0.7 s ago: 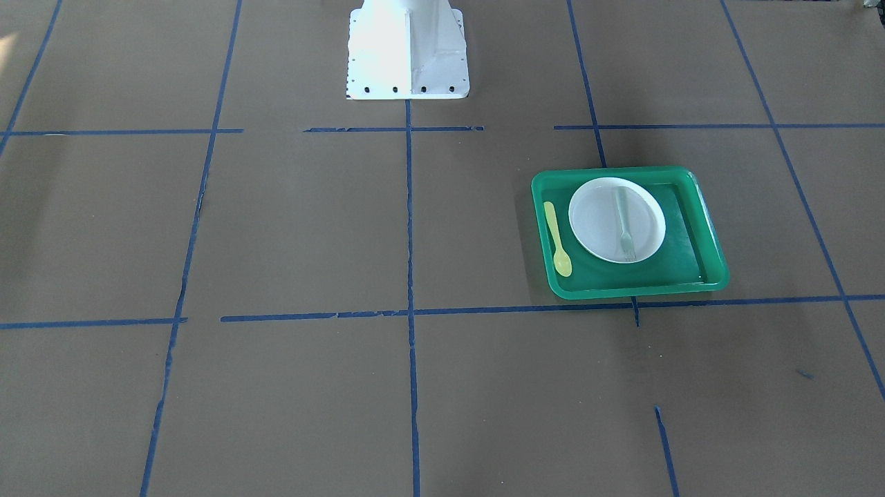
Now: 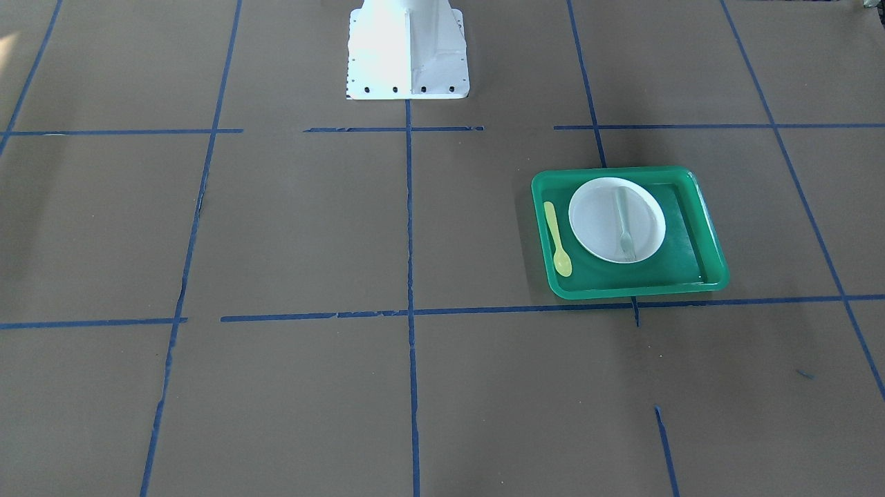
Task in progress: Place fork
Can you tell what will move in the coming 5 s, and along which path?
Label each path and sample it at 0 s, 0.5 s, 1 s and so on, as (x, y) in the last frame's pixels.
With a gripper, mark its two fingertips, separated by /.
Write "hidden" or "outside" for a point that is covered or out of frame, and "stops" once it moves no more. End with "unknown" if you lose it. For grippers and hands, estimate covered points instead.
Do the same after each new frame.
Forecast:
pale green plastic fork: (624, 222) (624, 222) (624, 222) (624, 222) (624, 222) (624, 222) (624, 222) (621, 222) (617, 221) (645, 226) (675, 222)
robot's left gripper: outside outside/(878, 179) (837, 221)/(784, 216) (743, 233)/(695, 233) (678, 236)/(633, 236) (652, 230)/(608, 229) (642, 227)/(602, 226) (637, 227)/(605, 226) (617, 221)/(609, 220) (637, 223)/(628, 223) (680, 221)/(672, 221)

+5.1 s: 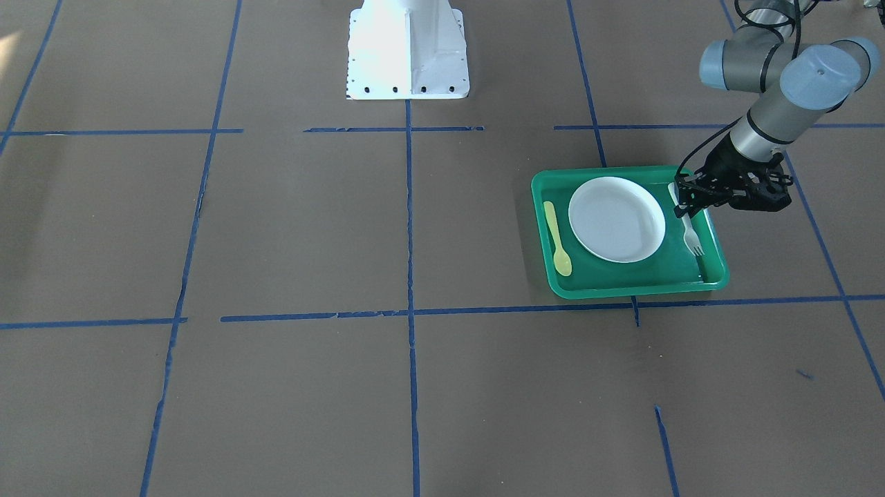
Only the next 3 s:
robot's left gripper: (685, 221)/(676, 220) (698, 222)/(673, 221) (751, 214)/(707, 212) (871, 199)/(818, 194) outside outside outside

